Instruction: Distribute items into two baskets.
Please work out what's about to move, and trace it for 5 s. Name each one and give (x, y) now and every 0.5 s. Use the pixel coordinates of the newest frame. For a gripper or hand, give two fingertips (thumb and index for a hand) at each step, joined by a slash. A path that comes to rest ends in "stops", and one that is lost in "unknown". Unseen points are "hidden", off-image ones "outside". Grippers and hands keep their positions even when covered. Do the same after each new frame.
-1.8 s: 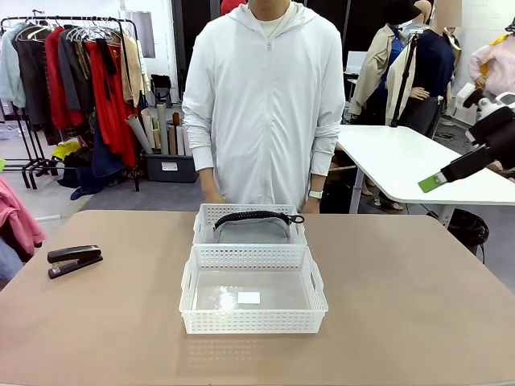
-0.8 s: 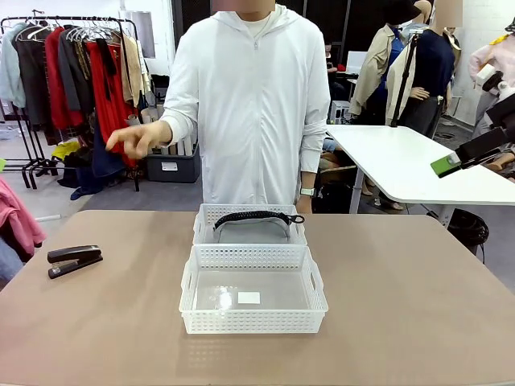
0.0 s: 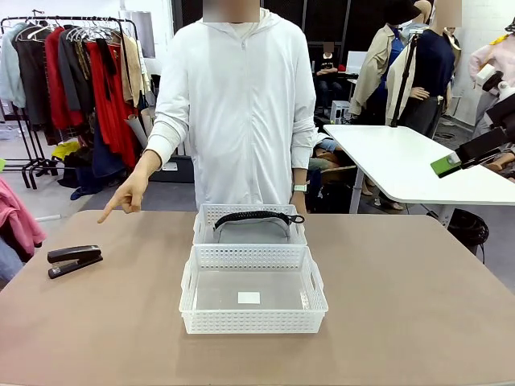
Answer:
hand on the left: (134, 210)/(99, 222) (134, 210)/(99, 223) (131, 211)/(97, 224) (134, 211)/(98, 223) (137, 210)/(101, 222) (140, 211)/(103, 221) (140, 211)/(104, 221) (141, 211)/(106, 221) (143, 211)/(107, 222) (144, 210)/(109, 220) (147, 208)/(113, 218)
hand on the right: (291, 215)/(295, 226) (291, 215)/(295, 226) (291, 216)/(295, 227) (291, 216)/(295, 227) (292, 217)/(297, 228) (297, 218)/(301, 229) (299, 220)/(303, 230) (301, 221)/(304, 231) (302, 221)/(306, 232) stops
robot's left gripper: outside outside (6, 167)/outside (22, 182)/outside (27, 197)/(6, 195) (37, 207)/(24, 200) (54, 216)/(46, 205) (64, 225)/(60, 212) (67, 236)/(63, 223) (71, 246)/(67, 233) (74, 256)/(69, 244)

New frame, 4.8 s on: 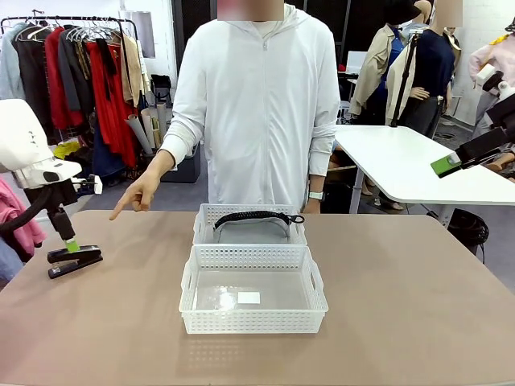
black stapler: (75, 261) (75, 261) (75, 261) (75, 261) (75, 261) (75, 261) (75, 261) (75, 261) (75, 260) (73, 252) (67, 224)
hand on the left: (145, 209)/(110, 219) (150, 207)/(118, 217) (194, 195)/(196, 201) (205, 204)/(203, 213) (216, 214)/(211, 224) stops
robot's left gripper: (73, 252)/(69, 240) (75, 262)/(70, 250) (76, 268)/(71, 256) (79, 268)/(72, 256) (81, 270)/(76, 260) (81, 270)/(76, 261) (81, 269)/(77, 261) (80, 267)/(78, 262) (80, 267)/(78, 262) (78, 260)/(76, 255) (71, 235)/(71, 228)

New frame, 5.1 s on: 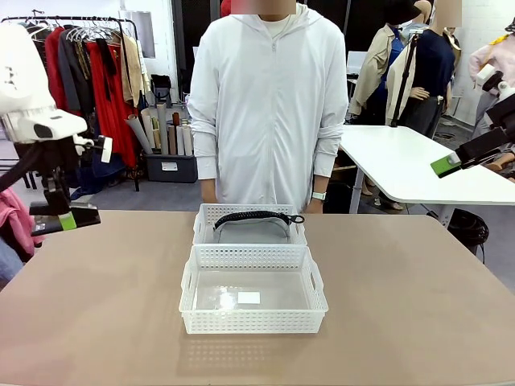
black stapler: (65, 218) (63, 208) (63, 205) (64, 205) (64, 206) (64, 206) (74, 211) (100, 222) (127, 232) (154, 242) (179, 250)
hand on the left: (216, 214)/(211, 224) (215, 213)/(210, 223) (224, 211)/(219, 224) (240, 209)/(234, 226) (255, 207)/(249, 229) (254, 205)/(248, 228) (251, 205)/(244, 227) (252, 206)/(245, 227) (254, 207)/(245, 229) stops
hand on the right: (306, 221)/(310, 232) (307, 221)/(311, 231) (305, 219)/(309, 230) (300, 218)/(305, 228) (296, 217)/(300, 227) (292, 215)/(296, 226) (291, 215)/(295, 225) (293, 216)/(297, 227) (298, 219)/(302, 229) (303, 221)/(307, 231) (306, 222)/(310, 232)
robot's left gripper: (70, 229)/(71, 222) (67, 217)/(68, 209) (69, 217)/(70, 209) (69, 217)/(70, 209) (69, 217)/(70, 209) (69, 217)/(70, 209) (73, 219)/(75, 211) (105, 235)/(108, 226) (130, 249)/(134, 239) (153, 250)/(157, 240) (182, 260)/(186, 251)

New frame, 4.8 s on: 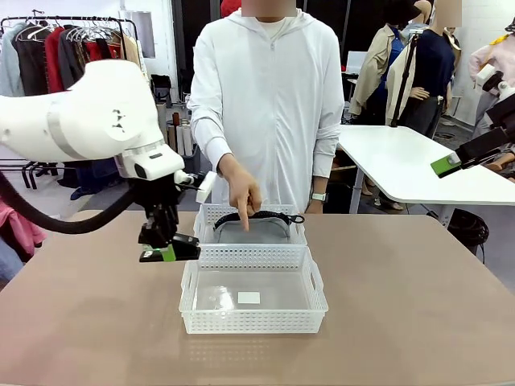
black stapler: (170, 248) (193, 254) (217, 260) (230, 269) (238, 278) (239, 288) (240, 292) stops
hand on the left: (256, 210)/(246, 231) (257, 210)/(248, 231) (259, 209)/(250, 231) (260, 209)/(251, 230) (261, 208)/(252, 228) (257, 192)/(252, 208) (223, 203)/(219, 215) (207, 211)/(202, 222) stops
robot's left gripper: (169, 258)/(174, 248) (196, 257)/(201, 248) (220, 268)/(222, 259) (238, 277)/(239, 268) (245, 287)/(246, 278) (243, 299)/(244, 290) (244, 303)/(245, 294) (244, 302)/(247, 286) (247, 285)/(249, 262) stops

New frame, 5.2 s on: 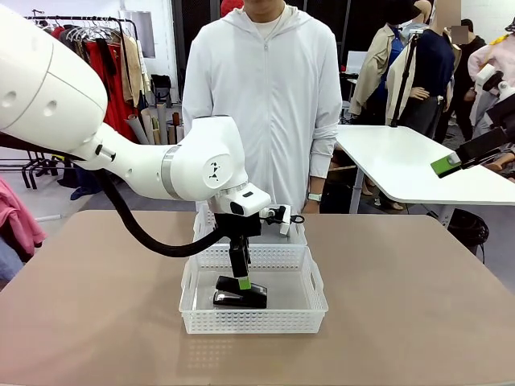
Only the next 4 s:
robot's left gripper: (247, 286)/(249, 263) (247, 286)/(249, 262) (247, 264)/(241, 237) (176, 211)/(166, 186) (108, 202)/(99, 178) (65, 184)/(55, 160) (68, 186)/(59, 162) (20, 170)/(11, 158) (2, 162)/outside

